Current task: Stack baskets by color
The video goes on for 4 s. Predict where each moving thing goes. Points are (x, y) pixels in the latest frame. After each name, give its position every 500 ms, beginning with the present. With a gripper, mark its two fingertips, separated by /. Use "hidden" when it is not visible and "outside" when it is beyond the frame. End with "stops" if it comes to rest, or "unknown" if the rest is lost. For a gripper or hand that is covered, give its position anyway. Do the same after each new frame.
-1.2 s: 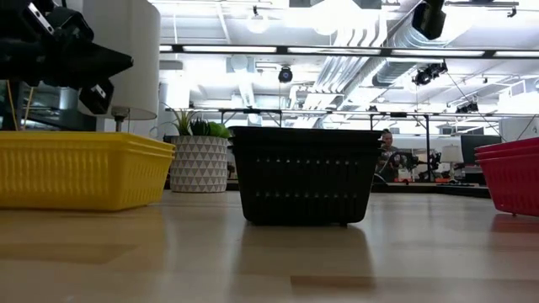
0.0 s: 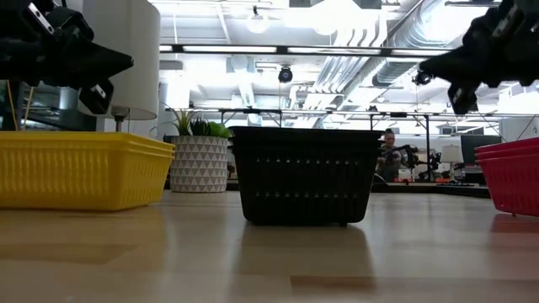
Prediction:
robot's right gripper: (420, 63)/(420, 63) (421, 73)/(421, 73) stops

